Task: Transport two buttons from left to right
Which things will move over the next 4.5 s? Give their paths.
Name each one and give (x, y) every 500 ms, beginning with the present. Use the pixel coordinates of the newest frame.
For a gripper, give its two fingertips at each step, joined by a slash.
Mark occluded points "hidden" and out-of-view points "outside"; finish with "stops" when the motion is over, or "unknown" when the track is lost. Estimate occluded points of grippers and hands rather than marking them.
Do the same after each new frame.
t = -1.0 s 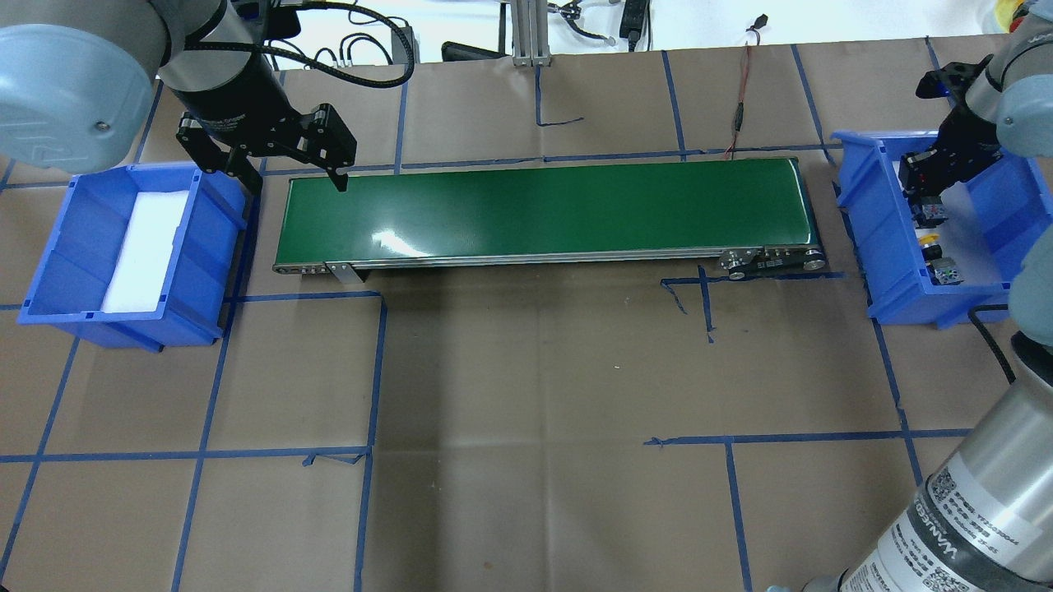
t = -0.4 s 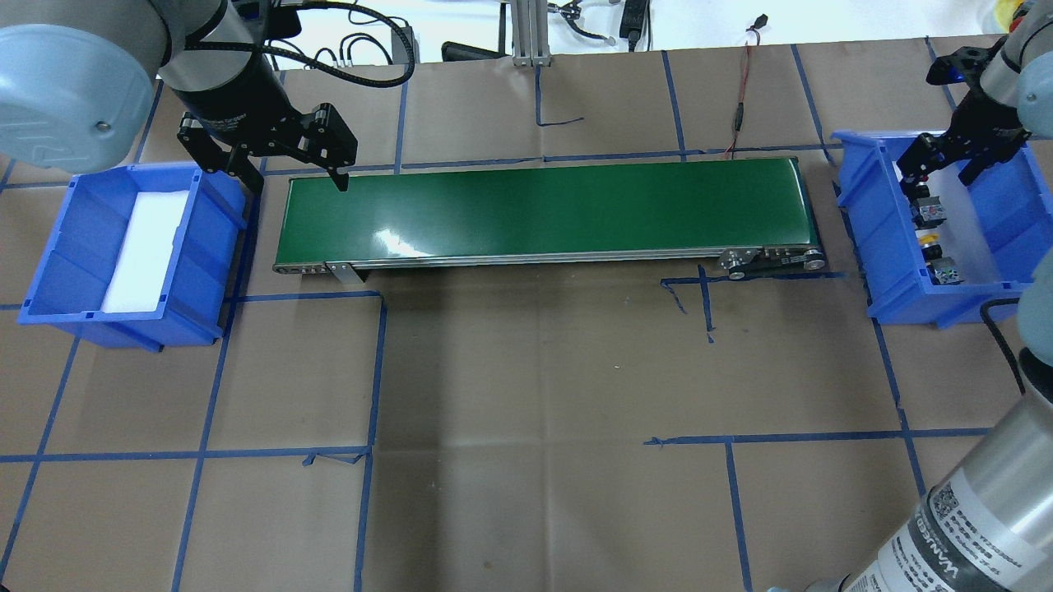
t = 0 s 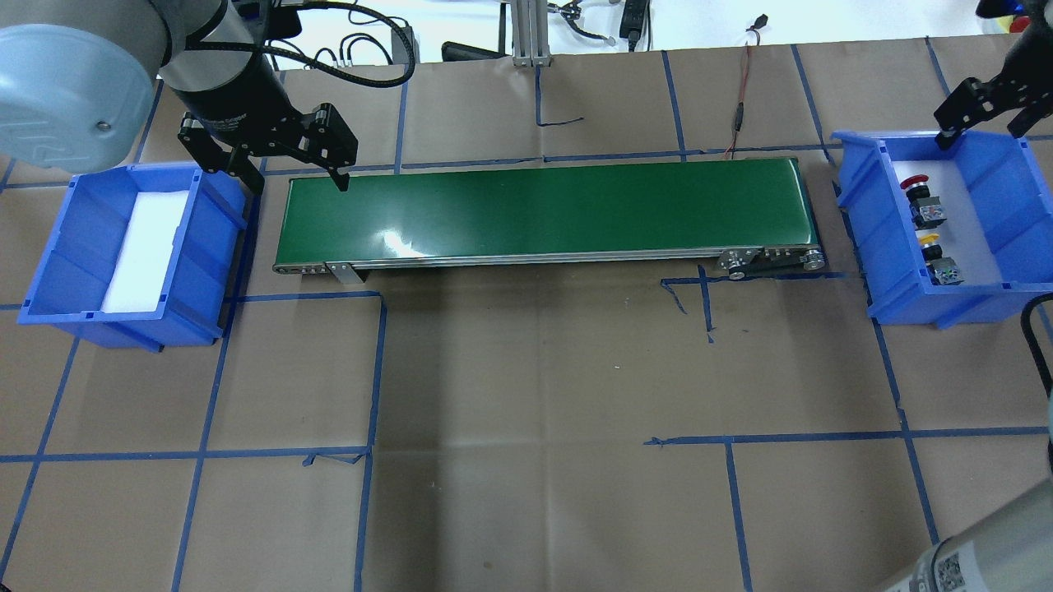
robot's left gripper: (265, 188)/(343, 184) (265, 188)/(343, 184) (267, 193)/(344, 189) (269, 221)/(345, 217) (266, 216)/(343, 213) stops
robot's right gripper: (944, 141)/(1012, 129) (895, 89)/(973, 74) (773, 139)/(857, 126) (740, 210)/(832, 209) (716, 208)/(806, 209) (714, 198)/(804, 198) stops

